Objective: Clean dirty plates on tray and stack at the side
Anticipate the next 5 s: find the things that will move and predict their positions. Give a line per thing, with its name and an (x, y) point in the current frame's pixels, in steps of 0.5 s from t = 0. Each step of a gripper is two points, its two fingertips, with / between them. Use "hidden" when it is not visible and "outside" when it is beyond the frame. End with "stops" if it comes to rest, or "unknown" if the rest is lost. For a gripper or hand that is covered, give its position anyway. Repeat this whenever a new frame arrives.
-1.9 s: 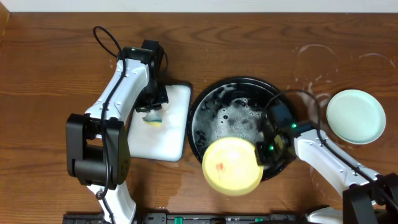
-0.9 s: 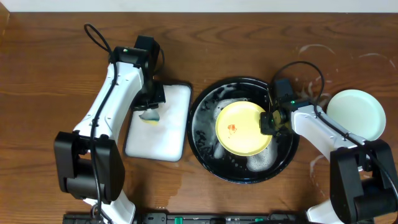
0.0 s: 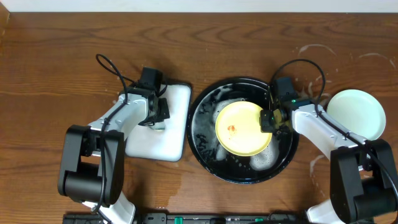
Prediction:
yellow plate: (244, 128) (244, 128) (244, 128) (244, 128) (243, 128) (243, 127) (243, 127) (241, 126) (241, 126) (239, 124) (237, 121)
green and yellow sponge: (158, 118) (155, 110) (206, 103) (241, 123) (244, 125) (247, 127) (241, 133) (229, 122) (244, 120) (237, 118) (222, 114)
round black tray: (243, 129) (243, 129) (243, 129) (243, 129) (243, 129) (242, 129) (242, 129) (241, 128) (241, 128) (240, 125) (238, 123)
robot's left gripper: (154, 114)/(156, 114) (154, 107)/(156, 106) (210, 98)/(212, 98) (241, 124)/(243, 123) (226, 124)/(229, 124) (235, 121)/(237, 121) (241, 137)/(243, 137) (220, 120)/(222, 121) (247, 118)/(249, 118) (235, 132)/(237, 132) (217, 113)/(219, 113)

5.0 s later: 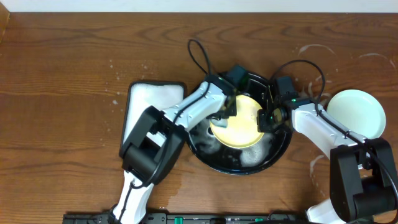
yellow plate: (237, 121) (237, 120) (238, 120) (238, 120) (242, 117) (248, 112) (255, 108) (257, 113) (258, 114) (261, 111) (257, 111)
green and yellow sponge: (222, 114) (232, 115) (211, 102) (161, 99) (153, 116) stops
robot's left gripper: (217, 113)/(219, 113) (240, 117)/(242, 117) (210, 95)/(212, 95) (157, 93)/(160, 93) (140, 114)/(160, 110) stops
robot's right gripper: (265, 125)/(265, 125) (265, 125)/(265, 125) (265, 125)/(265, 125) (265, 124)/(265, 124) (268, 118)/(268, 118) (282, 105)/(282, 105) (276, 101)/(276, 101) (270, 103)/(270, 103) (267, 105)/(267, 105) (275, 101)/(275, 101) (268, 103)/(268, 103)

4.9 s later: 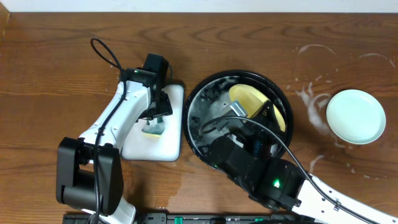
yellow plate: (257, 111) (257, 111) (259, 105) (261, 98) (311, 104) (360, 109) (356, 116) stops
robot's right gripper: (268, 103)/(268, 103) (268, 103)/(268, 103) (270, 98)/(270, 98) (280, 96)/(280, 96) (332, 97)/(332, 97) (388, 129)/(388, 129) (374, 99)/(383, 115) (280, 99)/(305, 90) (271, 115)/(299, 107) (289, 133)/(325, 128) (292, 131)/(326, 131)

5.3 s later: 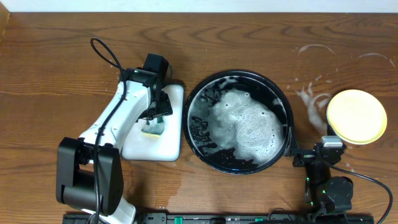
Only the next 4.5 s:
robot's left gripper: (139, 115)/(162, 110) (139, 115)/(162, 110) (143, 103)/(169, 100) (103, 107)/(133, 99) (98, 128)/(123, 120) (103, 129)/(127, 123) stops

